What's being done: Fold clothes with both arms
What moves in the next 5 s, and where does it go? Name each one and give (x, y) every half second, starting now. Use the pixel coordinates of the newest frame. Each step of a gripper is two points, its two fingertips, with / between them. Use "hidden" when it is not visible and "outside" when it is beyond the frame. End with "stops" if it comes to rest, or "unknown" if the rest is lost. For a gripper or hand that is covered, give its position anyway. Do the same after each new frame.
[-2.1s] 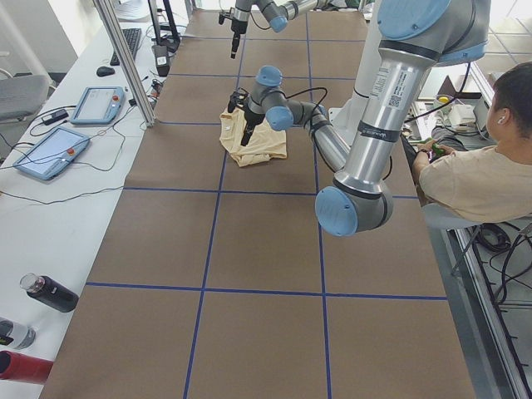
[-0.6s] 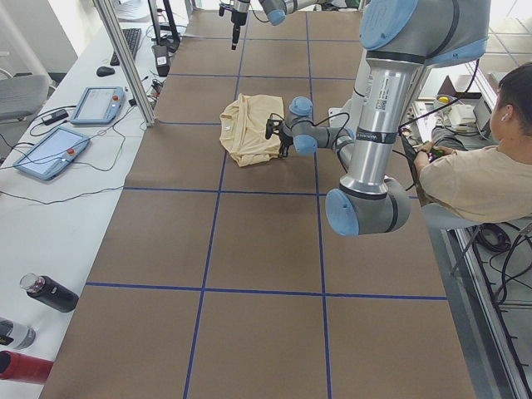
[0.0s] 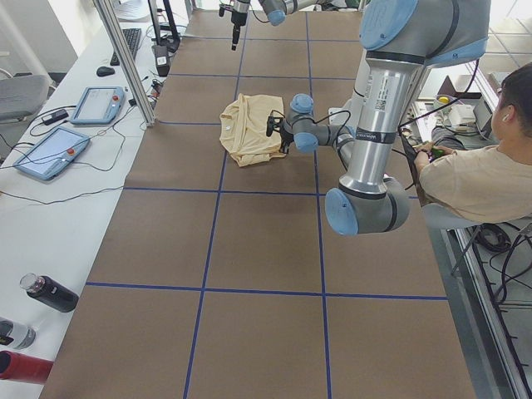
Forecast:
pale yellow shirt: (253, 130) (242, 133) (232, 136) (223, 139) stops
robot's left gripper: (280, 152)/(280, 151) (254, 160)/(254, 159) (208, 161)/(209, 161) (180, 152)/(180, 152) (176, 159)/(184, 148) (180, 162)/(190, 147) stops
robot's right gripper: (233, 51)/(234, 44) (233, 52)/(234, 45) (234, 53)/(235, 46) (235, 63)/(236, 56) (235, 89)/(239, 82) (234, 112)/(238, 103) (237, 117)/(240, 110) (236, 119)/(239, 113) (237, 118)/(238, 117) (242, 113)/(242, 113) (249, 112)/(249, 112)

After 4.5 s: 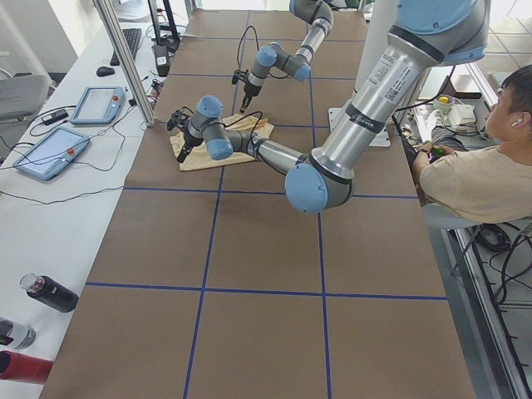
pale yellow shirt: (221, 143) (221, 143) (221, 143) (221, 143) (221, 143) (221, 143) (224, 140) (235, 132) (246, 125) stops
robot's right gripper: (242, 113)/(242, 113) (249, 112)/(249, 112) (241, 119)/(244, 112) (238, 119)/(241, 111) (237, 120)/(240, 113) (237, 119)/(238, 116) (239, 116)/(239, 116) (256, 106)/(256, 106) (268, 103)/(268, 102) (261, 111)/(262, 102) (257, 122)/(259, 108)

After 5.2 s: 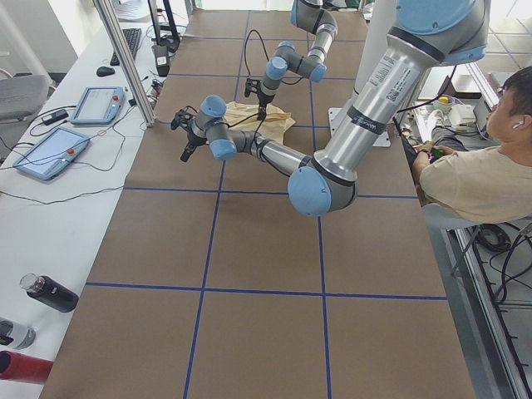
robot's left gripper: (184, 160)/(193, 145) (184, 160)/(193, 145) (184, 160)/(193, 145) (184, 160)/(194, 145) (186, 156)/(196, 141) (220, 147)/(224, 129) (261, 146)/(262, 128) (274, 151)/(273, 136) (278, 149)/(277, 136) (278, 145)/(277, 140) (278, 141)/(278, 140)
robot's right gripper: (259, 120)/(260, 105) (266, 120)/(267, 105) (270, 121)/(271, 106) (273, 109)/(273, 93) (274, 96)/(274, 81) (264, 83)/(265, 71) (259, 78)/(260, 67) (259, 77)/(260, 66) (259, 77)/(260, 66) (259, 78)/(260, 67) (260, 86)/(264, 77)

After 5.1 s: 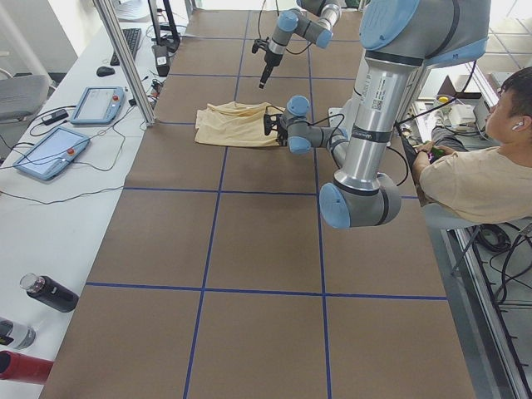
pale yellow shirt: (244, 126) (244, 126) (244, 126) (244, 126) (248, 126) (253, 126) (263, 124) (266, 124) (261, 127) (257, 128) (255, 129)
robot's left gripper: (278, 141)/(278, 140) (278, 140)/(278, 139) (278, 139)/(278, 139) (278, 139)/(278, 139) (278, 138)/(278, 137) (289, 127)/(289, 126) (312, 114)/(312, 114) (306, 116)/(306, 115) (284, 112)/(284, 111) (257, 123)/(257, 122) (243, 138)/(243, 137)
robot's right gripper: (261, 88)/(265, 79) (267, 105)/(273, 99) (267, 111)/(271, 106) (267, 111)/(270, 106) (268, 109)/(268, 109) (274, 104)/(275, 104) (294, 93)/(294, 93) (288, 94)/(288, 94) (269, 93)/(269, 93) (255, 97)/(255, 97) (245, 102)/(245, 102)

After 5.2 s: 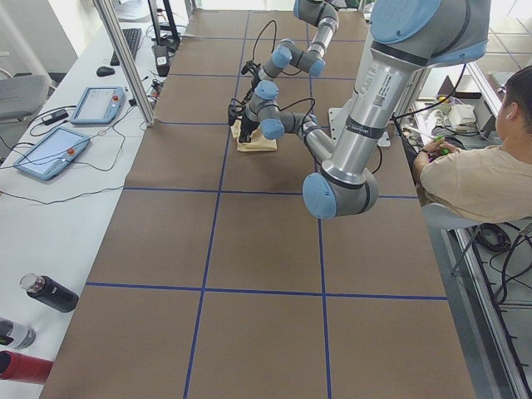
robot's left gripper: (240, 141)/(240, 140) (232, 144)/(235, 130) (227, 148)/(233, 132) (227, 148)/(232, 132) (227, 148)/(232, 132) (227, 148)/(232, 132) (227, 148)/(232, 131) (228, 145)/(234, 128) (231, 140)/(238, 123) (220, 145)/(232, 131) (187, 192)/(208, 179)
robot's right gripper: (243, 104)/(244, 103) (239, 105)/(245, 98) (253, 113)/(258, 103) (264, 122)/(264, 110) (263, 126)/(262, 116) (251, 115)/(251, 114) (232, 109)/(232, 109) (223, 117)/(224, 110) (223, 97)/(225, 86) (240, 55)/(240, 45) (256, 15)/(252, 5)

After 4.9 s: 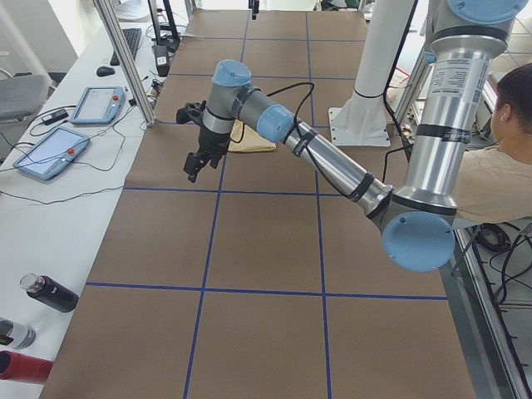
robot's left gripper: (191, 183)/(212, 170) (187, 252)/(208, 231) (211, 291)/(226, 264) (229, 288)/(242, 259) (231, 291)/(243, 263) stops
robot's right gripper: (254, 20)/(251, 10) (276, 0)/outside outside (281, 5)/outside stops

